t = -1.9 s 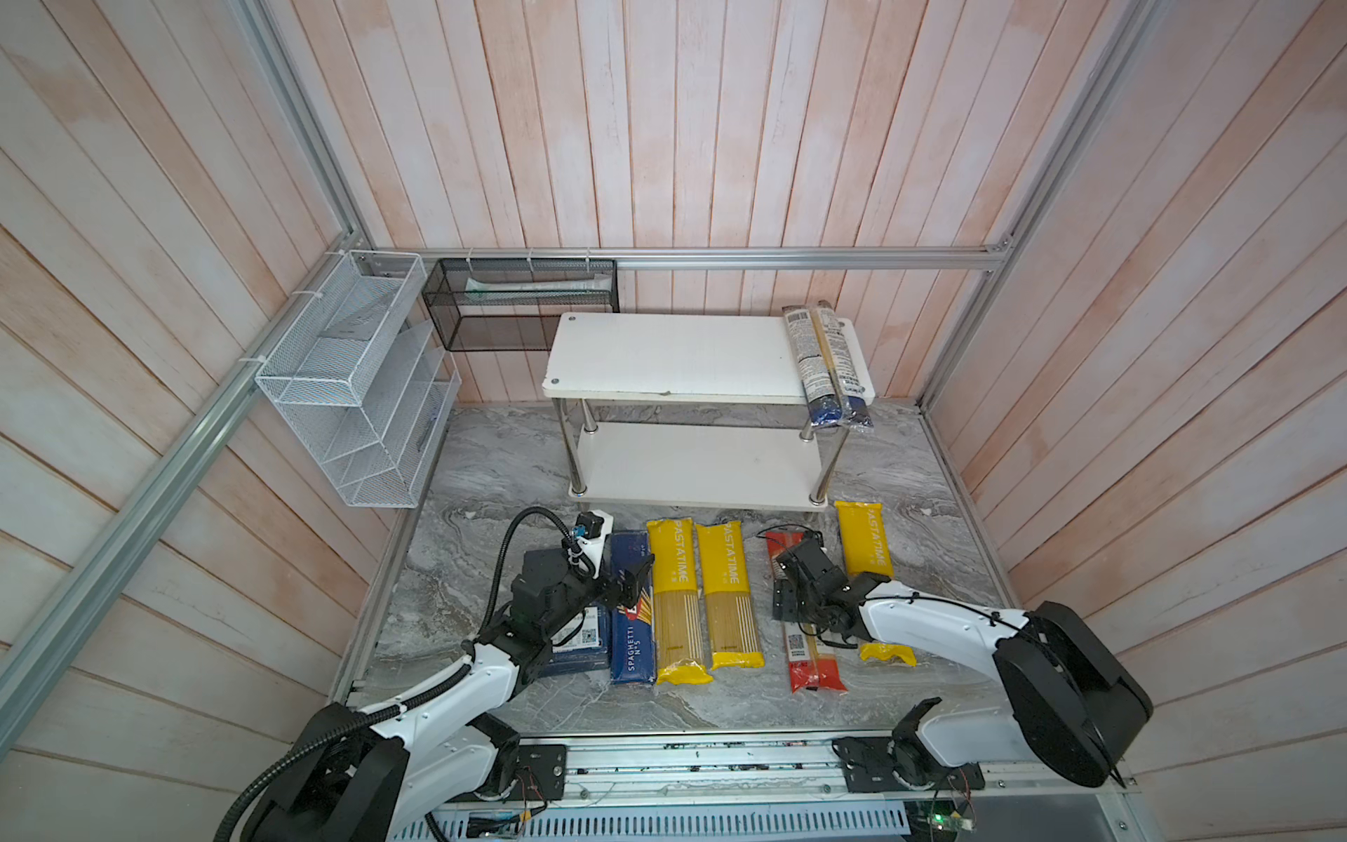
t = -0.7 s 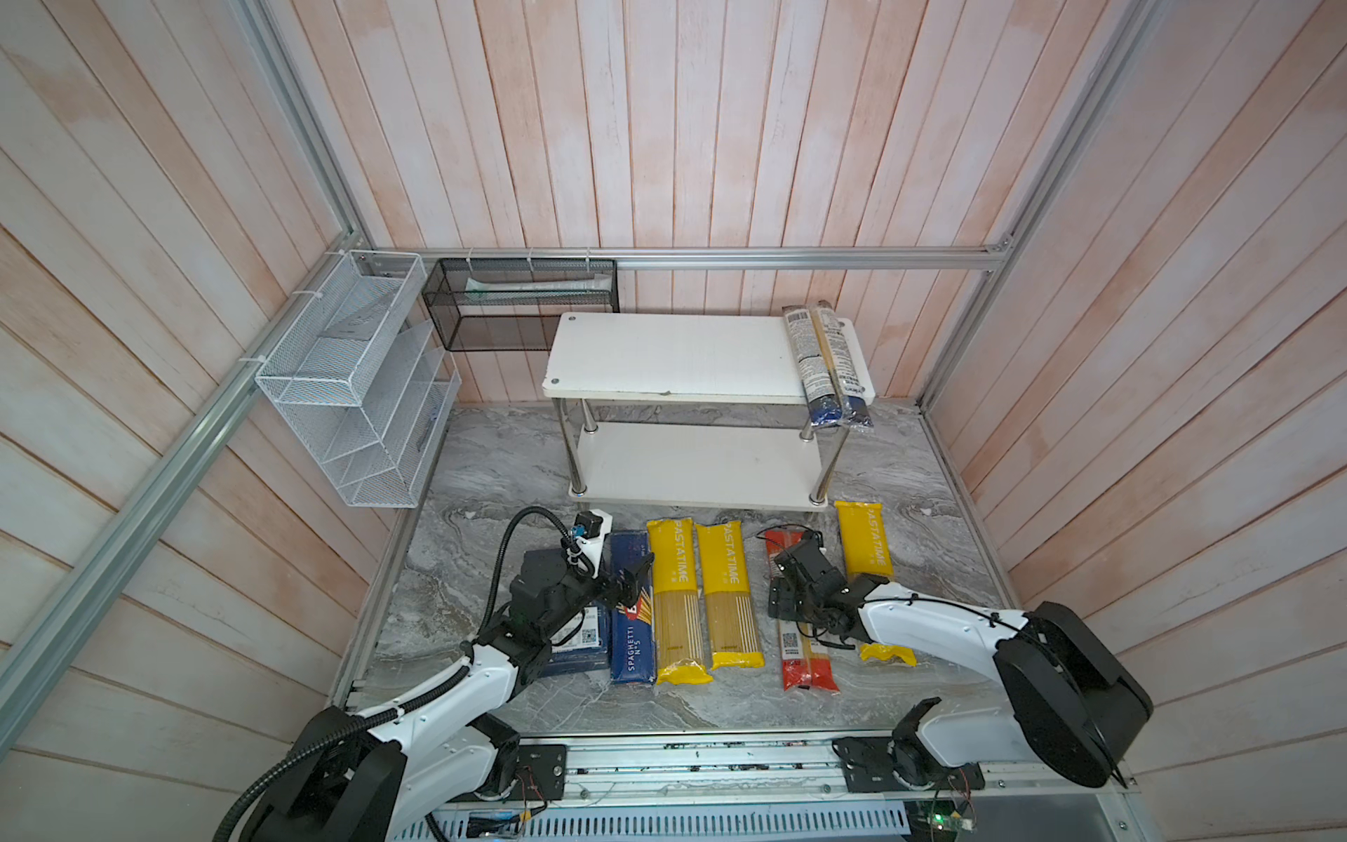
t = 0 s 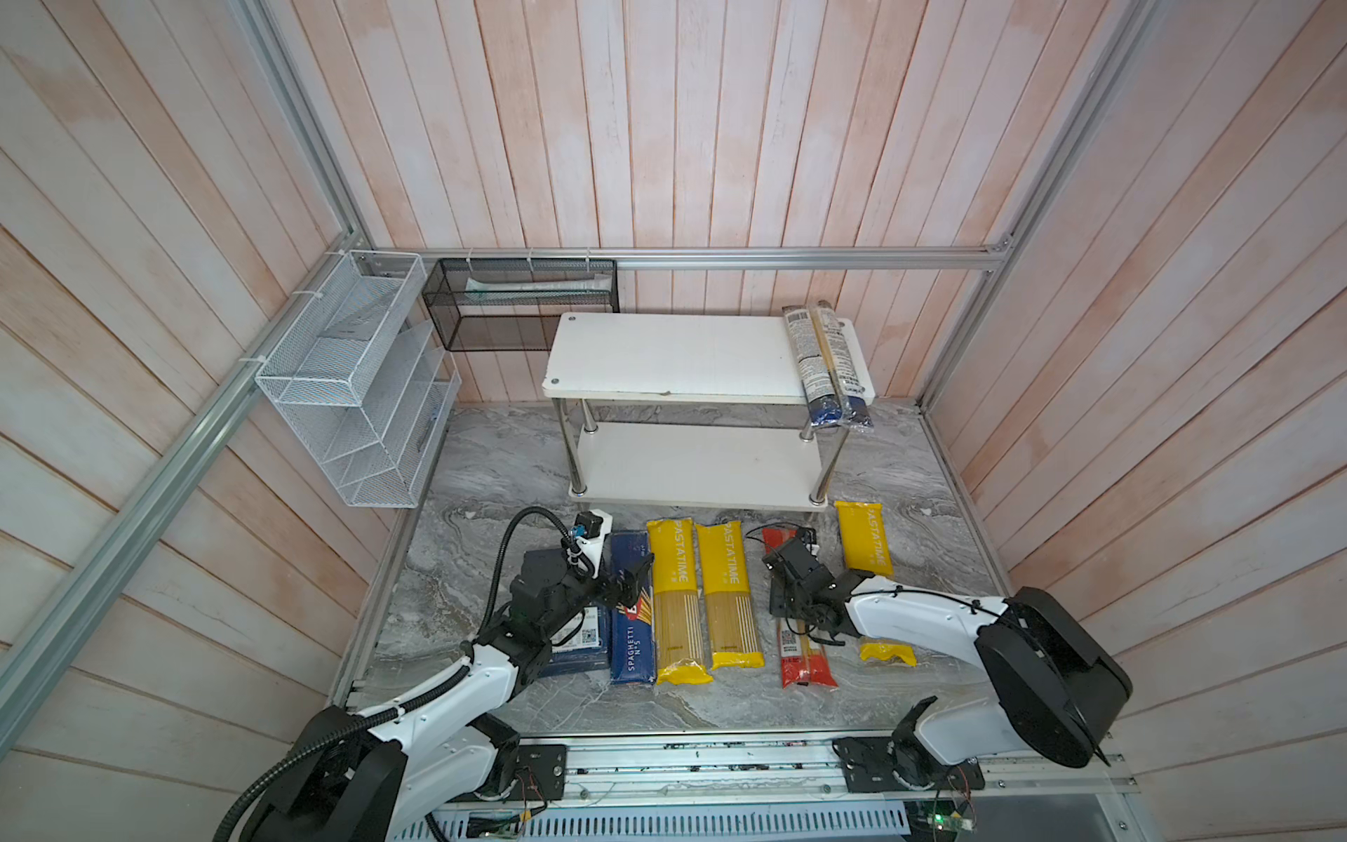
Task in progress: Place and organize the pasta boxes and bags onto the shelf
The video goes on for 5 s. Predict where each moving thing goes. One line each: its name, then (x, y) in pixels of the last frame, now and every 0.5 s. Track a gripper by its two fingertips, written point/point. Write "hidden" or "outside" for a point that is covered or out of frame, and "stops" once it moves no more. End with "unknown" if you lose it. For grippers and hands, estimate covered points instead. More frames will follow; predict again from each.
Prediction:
red spaghetti bag: (796, 604) (804, 615) (810, 610) (802, 595) (785, 573) (764, 555) (754, 536) (756, 506) (764, 468) (771, 433) (779, 404)
robot's right gripper: (779, 595)/(808, 598) (789, 602)/(809, 605) (798, 596)/(811, 598) (792, 582)/(803, 584) (770, 553)/(781, 553) (751, 540)/(762, 539) (740, 521)/(750, 519) (737, 495)/(748, 492) (742, 455)/(754, 453) (757, 418)/(768, 416) (766, 394)/(777, 393)

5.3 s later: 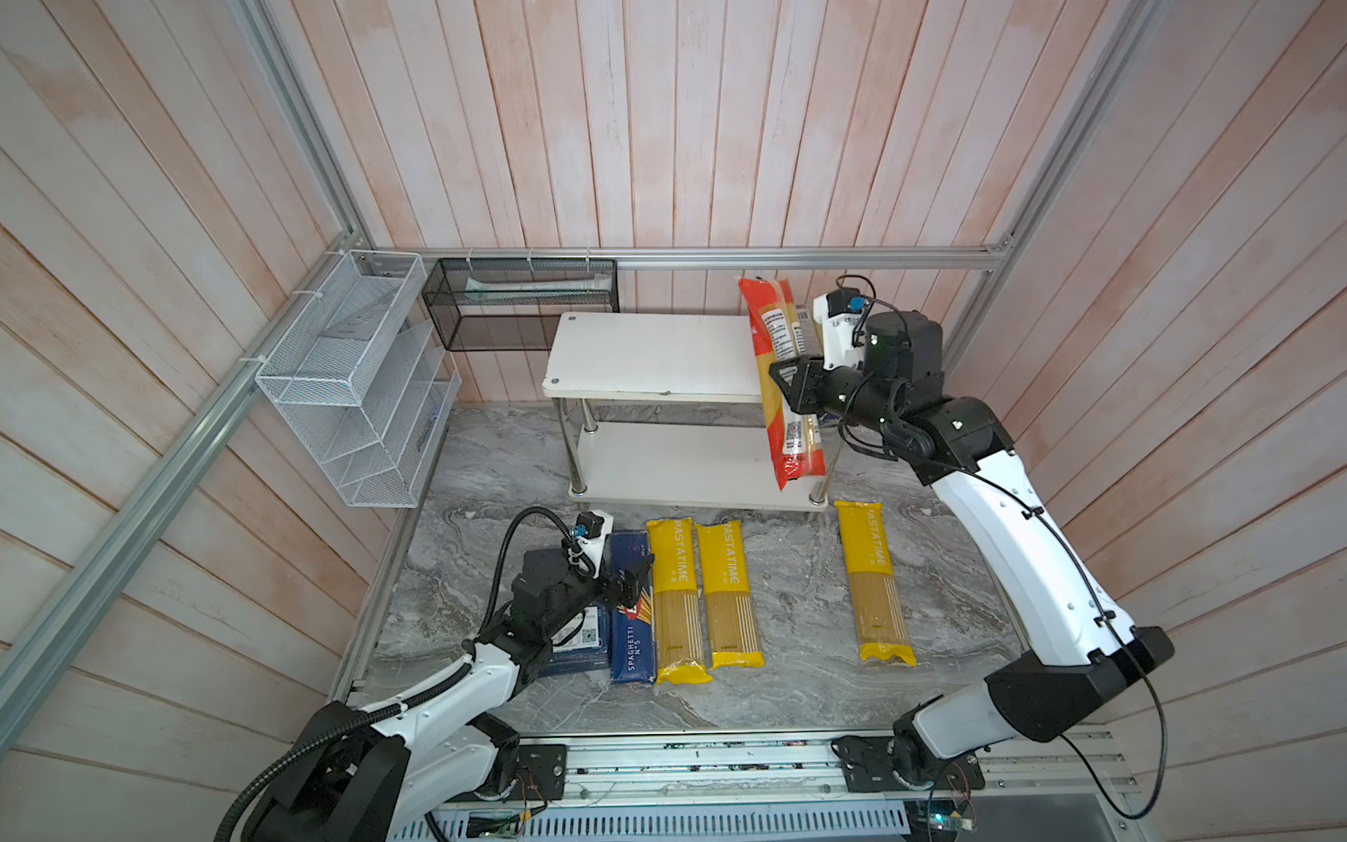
red spaghetti bag: (785, 381) (769, 343) (764, 333) (768, 335) (764, 353) (762, 364) stops
robot's right gripper: (770, 368)/(782, 368) (755, 323)/(766, 323) (751, 321)/(761, 322) (757, 320)/(766, 323) (761, 324)/(772, 328) (768, 302)/(785, 308) (763, 307)/(783, 308) (740, 409)/(762, 398) (761, 448)/(784, 437) (750, 448)/(773, 437) (750, 440)/(772, 430)

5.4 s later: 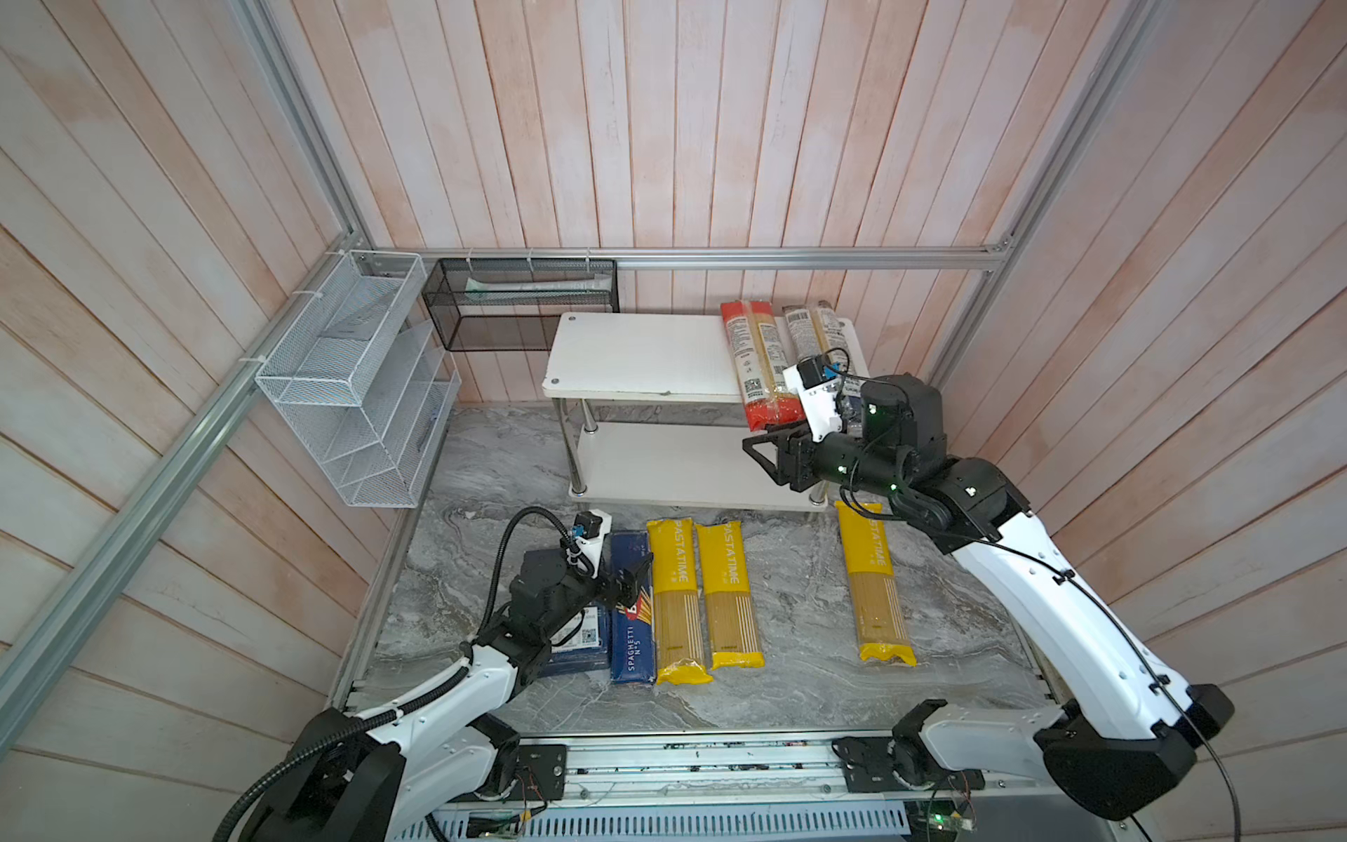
robot's right gripper: (744, 443)/(766, 434) (743, 431)/(764, 421) (742, 436)/(762, 427) (745, 440)/(766, 432) (736, 439)/(757, 431) (726, 433)/(746, 425) (722, 437)/(742, 429) (727, 499)/(746, 486) (787, 554)/(812, 552) (838, 564)/(878, 581) (850, 557)/(900, 579)

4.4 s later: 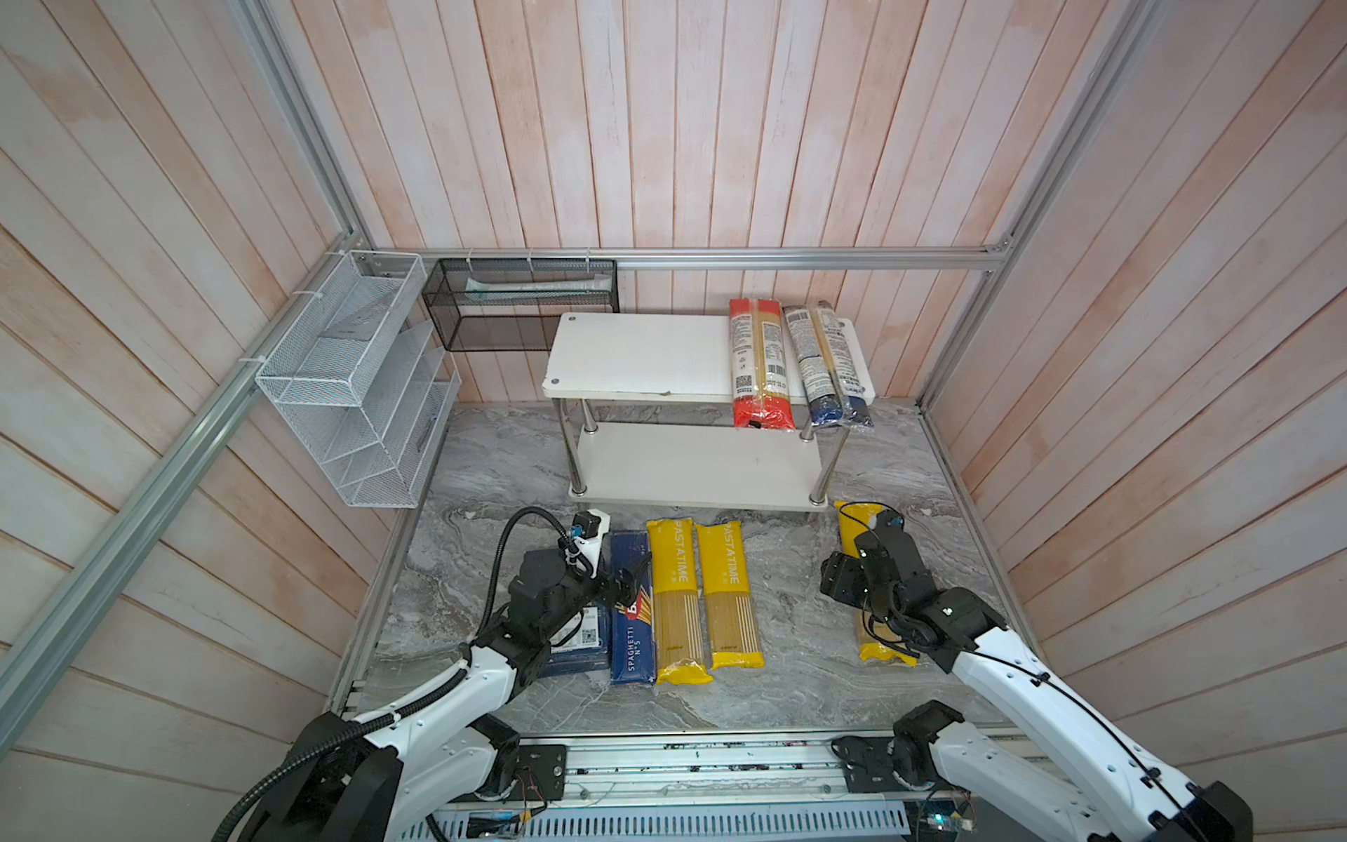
robot's right gripper: (825, 565)/(864, 578) (851, 557)/(900, 579) (845, 546)/(895, 561) (844, 558)/(894, 570) (845, 563)/(896, 576) (843, 561)/(891, 577) (829, 580)/(877, 598) (835, 580)/(884, 602) (835, 578)/(884, 599) (836, 573)/(885, 593) (837, 573)/(878, 590)

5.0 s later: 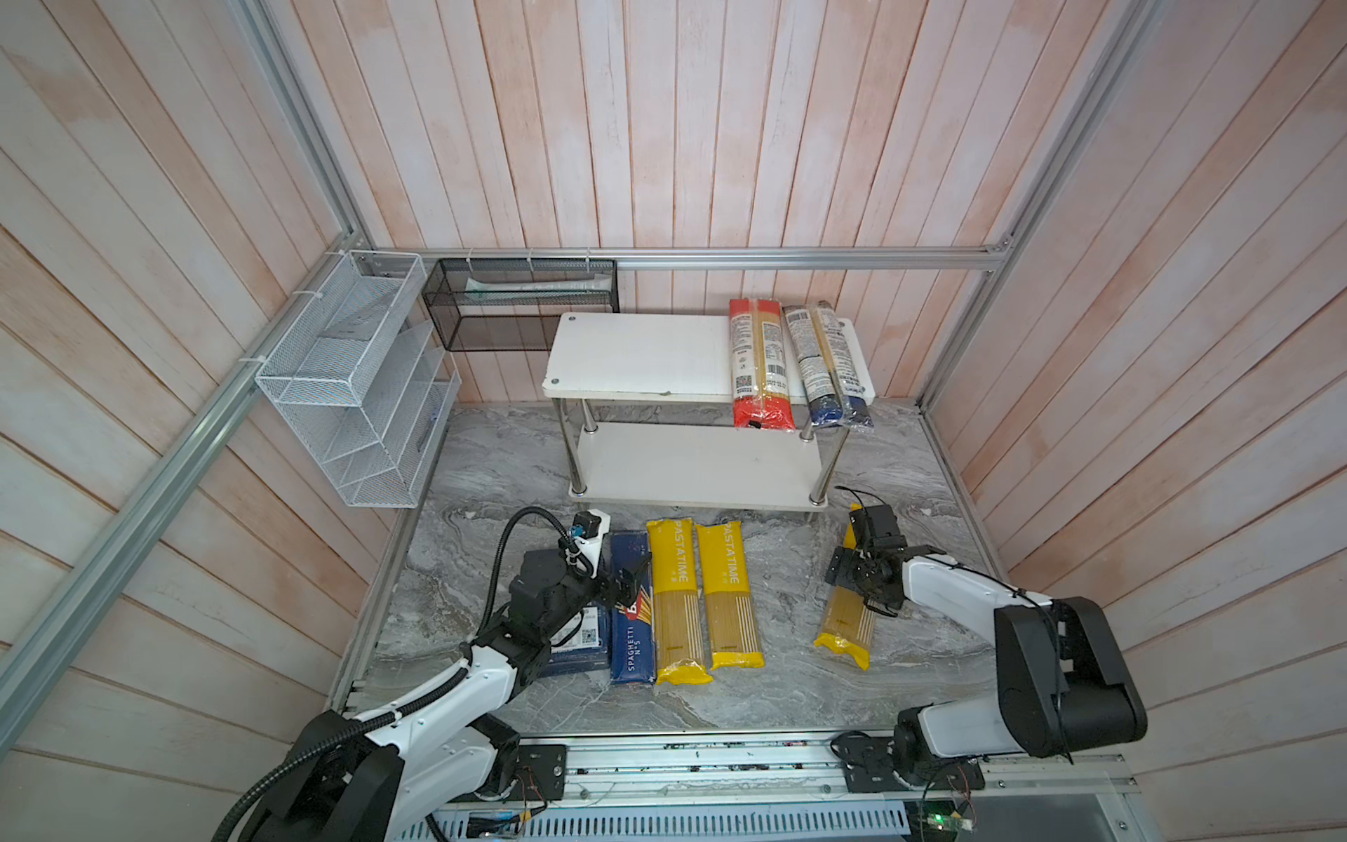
yellow spaghetti bag: (857, 585) (857, 587) (855, 589) (855, 588) (860, 578) (876, 544) (891, 510) (887, 456) (878, 398) (777, 377) (692, 377)
robot's right gripper: (837, 573)/(878, 590) (844, 581)/(871, 593) (848, 583)/(865, 591) (851, 589)/(862, 594) (852, 576)/(861, 580) (862, 549)/(872, 554) (884, 506)/(894, 510) (900, 459)/(910, 462) (866, 400)/(877, 401) (761, 377)/(772, 375) (683, 378)/(693, 375)

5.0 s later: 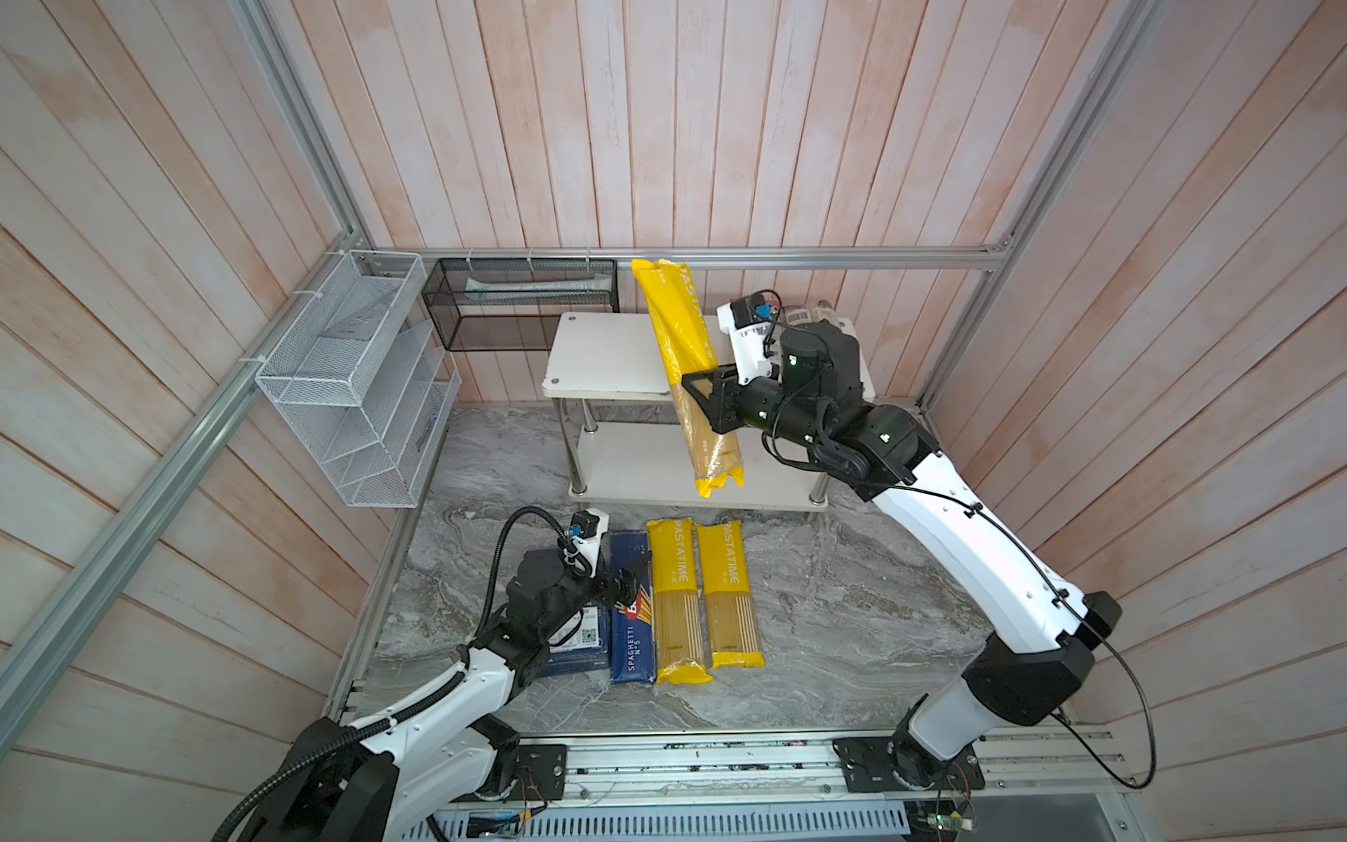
yellow spaghetti bag: (692, 377) (665, 345) (669, 330) (690, 320) (694, 323) (703, 325) (704, 340) (695, 362) stops
robot's right gripper: (683, 378)/(693, 375) (657, 349)/(667, 347) (659, 333)/(669, 332) (680, 324)/(690, 324) (685, 326)/(695, 327) (697, 325)/(706, 327) (704, 318)/(721, 322) (703, 309)/(721, 312) (691, 392)/(711, 382) (692, 474)/(708, 458) (671, 463)/(686, 445)

